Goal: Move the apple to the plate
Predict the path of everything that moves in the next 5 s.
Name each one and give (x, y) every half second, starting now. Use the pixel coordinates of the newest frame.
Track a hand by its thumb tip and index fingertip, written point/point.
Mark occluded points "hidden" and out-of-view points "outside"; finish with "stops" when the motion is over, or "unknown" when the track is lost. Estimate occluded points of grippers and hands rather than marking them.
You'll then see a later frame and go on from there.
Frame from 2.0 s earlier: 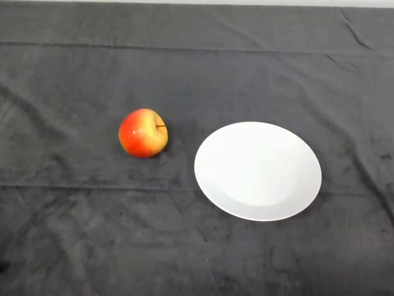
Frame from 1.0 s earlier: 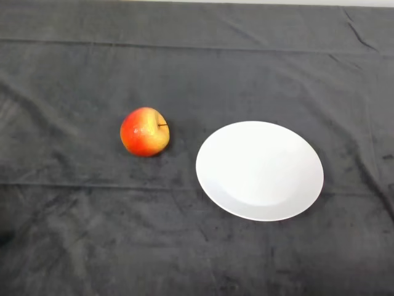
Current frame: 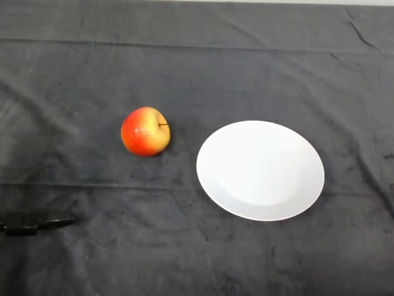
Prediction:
red-yellow apple: (145, 132) (145, 132) (145, 132) (145, 132) (145, 132) (163, 134) (167, 128) (209, 120) (260, 147) (268, 168) (262, 150)
black robot hand: (74, 220)/(0, 114) (113, 201)/(39, 94) (141, 197)/(70, 99) (165, 179)/(103, 83) (180, 177)/(121, 84) (178, 157)/(162, 105) (182, 150)/(166, 99) (220, 146)/(214, 87) (262, 178)/(277, 115) (268, 199)/(290, 139) (268, 205)/(280, 106)

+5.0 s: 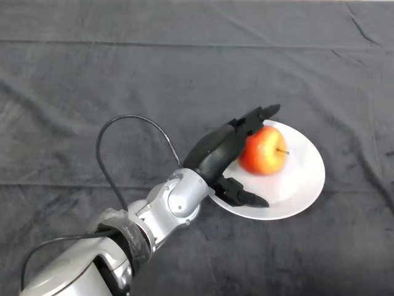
red-yellow apple: (262, 150) (277, 158) (274, 155) (263, 160) stops
black robot hand: (268, 205)/(280, 106) (247, 205)/(257, 83) (187, 183)/(153, 47) (121, 175)/(28, 41) outside outside outside outside outside outside outside

